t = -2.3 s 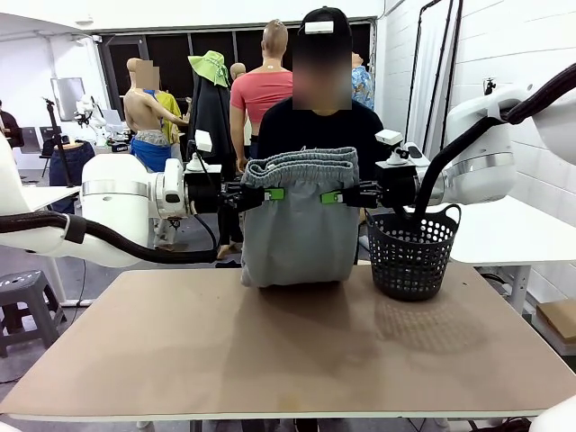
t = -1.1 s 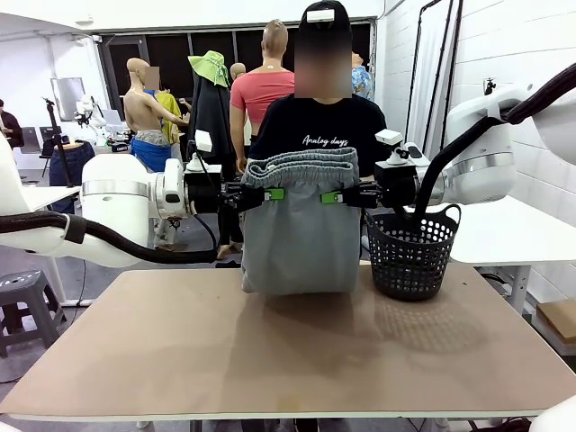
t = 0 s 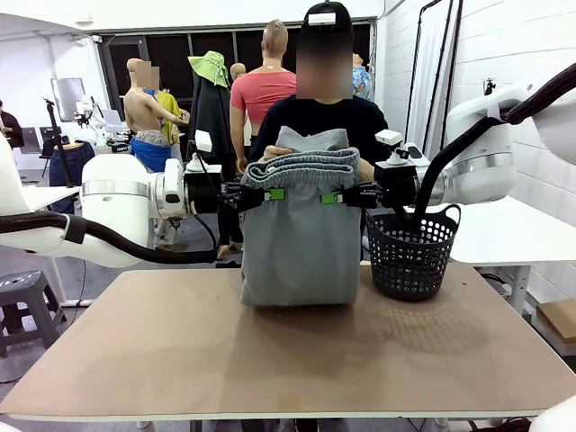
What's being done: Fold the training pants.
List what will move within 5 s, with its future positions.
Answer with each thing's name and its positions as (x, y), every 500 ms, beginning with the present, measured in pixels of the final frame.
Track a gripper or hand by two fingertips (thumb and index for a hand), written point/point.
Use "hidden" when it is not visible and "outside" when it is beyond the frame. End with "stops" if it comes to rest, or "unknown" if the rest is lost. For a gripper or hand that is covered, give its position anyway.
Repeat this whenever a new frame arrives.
gray training pants: (301, 222) (301, 229) (301, 226) (301, 233) (301, 240) stops
hand on the left: (290, 149)/(294, 151) (275, 148)/(281, 153) (262, 139)/(268, 145) (250, 140)/(256, 151) (251, 149)/(260, 159) (271, 154)/(280, 158) (272, 155)/(281, 159) (304, 150)/(318, 140) (307, 163)/(311, 176) (302, 160)/(306, 170) (301, 159)/(304, 170)
hand on the right: (341, 148)/(337, 152) (347, 147)/(343, 153) (342, 135)/(335, 143) (343, 140)/(341, 155) (336, 152)/(342, 174) (326, 157)/(331, 183) (328, 159)/(332, 179) (328, 153)/(319, 157) (327, 156)/(319, 167) (329, 129)/(319, 111) outside

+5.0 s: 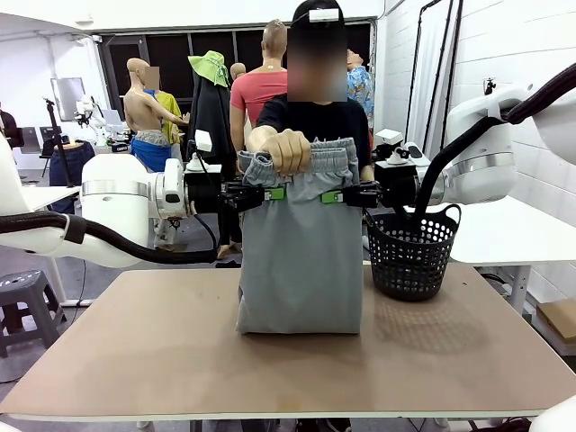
hand on the left: (301, 159)/(304, 170) (301, 159)/(304, 170) (301, 159)/(305, 171) (301, 160)/(305, 171) (301, 160)/(305, 171) (302, 160)/(306, 171) (303, 161)/(307, 171) (305, 161)/(309, 171) (308, 162)/(311, 171) (311, 162)/(313, 171) (314, 163)/(317, 172)
robot's left gripper: (285, 192)/(285, 191) (285, 192)/(284, 191) (285, 192)/(285, 191) (285, 194)/(284, 192) (283, 202)/(281, 192) (275, 205)/(272, 189) (269, 205)/(266, 189) (256, 209)/(250, 194) (254, 208)/(246, 193) (252, 205)/(241, 190) (257, 212)/(252, 195)
robot's right gripper: (320, 197)/(321, 198) (320, 197)/(321, 198) (320, 197)/(321, 198) (320, 198)/(321, 199) (320, 193)/(326, 200) (323, 192)/(333, 200) (328, 193)/(335, 202) (341, 190)/(347, 199) (345, 194)/(350, 203) (344, 194)/(349, 203) (338, 198)/(345, 204)

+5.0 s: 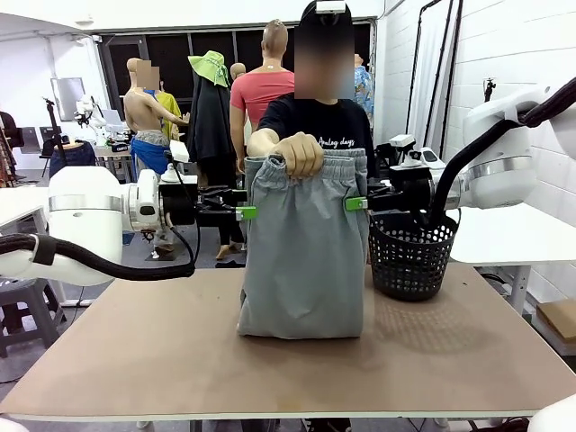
robot's left gripper: (257, 212)/(252, 195) (258, 212)/(255, 194) (266, 207)/(263, 190) (275, 208)/(273, 193) (278, 207)/(275, 192) (286, 209)/(283, 196) (290, 202)/(285, 192) (294, 198)/(291, 193) (291, 196)/(290, 195) stops
robot's right gripper: (338, 198)/(345, 204) (334, 202)/(345, 206) (331, 199)/(340, 206) (322, 196)/(331, 204) (314, 195)/(323, 203) (314, 194)/(322, 202) (316, 194)/(322, 202) (316, 193)/(319, 197) (314, 195)/(315, 195) stops

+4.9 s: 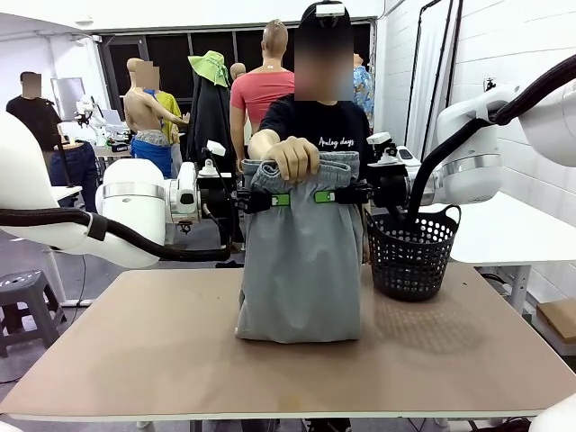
gray training pants: (301, 249) (301, 249) (301, 249) (301, 249) (301, 249) (301, 249) (301, 249) (300, 247) (295, 236) (290, 226) (289, 222)
black perforated basket: (411, 253) (411, 253) (411, 253) (411, 253) (411, 253) (411, 253) (411, 253) (413, 248) (419, 223) (426, 199) (445, 191)
hand on the left: (310, 163)/(316, 173) (339, 136)/(338, 115) outside outside outside outside outside outside outside (412, 169)/(435, 180) (432, 170)/(455, 182)
hand on the right: (364, 255)/(366, 265) (364, 255)/(366, 265) outside outside outside outside outside (428, 206)/(442, 207) (421, 189)/(436, 190) (413, 171)/(429, 173) (420, 166)/(435, 170)
robot's left gripper: (291, 199)/(290, 198) (291, 199)/(290, 198) (291, 199)/(290, 198) (291, 199)/(290, 198) (291, 199)/(290, 198) (291, 199)/(290, 198) (291, 199)/(290, 198) (290, 201)/(289, 200) (282, 199)/(281, 198) (281, 170)/(281, 169) (279, 162)/(279, 161)
robot's right gripper: (314, 197)/(314, 198) (314, 197)/(314, 198) (314, 197)/(314, 198) (314, 197)/(314, 198) (314, 197)/(314, 198) (314, 197)/(314, 198) (314, 197)/(314, 198) (313, 199)/(314, 199) (304, 198)/(305, 199) (300, 170)/(300, 171) (299, 162)/(300, 162)

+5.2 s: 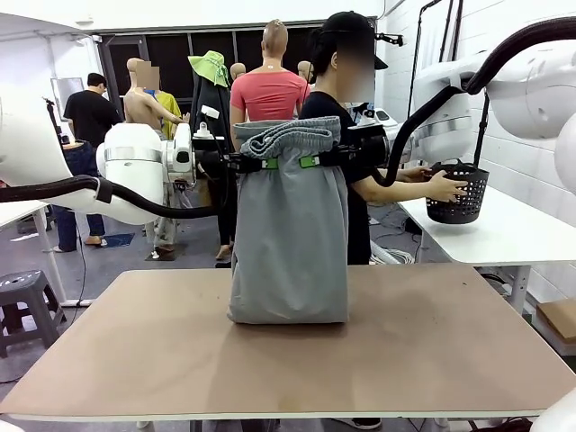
gray training pants: (290, 222) (286, 217) (284, 200) (284, 226) (283, 240) (284, 249) (283, 255) (282, 274) (278, 295) (278, 299) (279, 303)
hand on the left: (445, 171)/(468, 184) (452, 183)/(472, 194) (393, 251)/(386, 264) (377, 266)/(373, 277) (383, 266)/(381, 278) outside outside outside outside outside outside
robot's left gripper: (280, 163)/(279, 162) (279, 151)/(278, 151) (278, 145)/(277, 145) (279, 176)/(278, 175) (273, 200)/(273, 201) (272, 218)/(272, 219) (273, 221)/(272, 222) (272, 251)/(272, 253) (264, 270)/(264, 272) (270, 268)/(270, 270) (270, 273)/(270, 274)
robot's right gripper: (299, 163)/(300, 163) (297, 154)/(298, 154) (294, 149)/(294, 150) (290, 181)/(291, 181) (293, 205)/(294, 204) (296, 219)/(296, 217) (296, 221)/(297, 219) (296, 249)/(297, 248) (291, 274)/(292, 272) stops

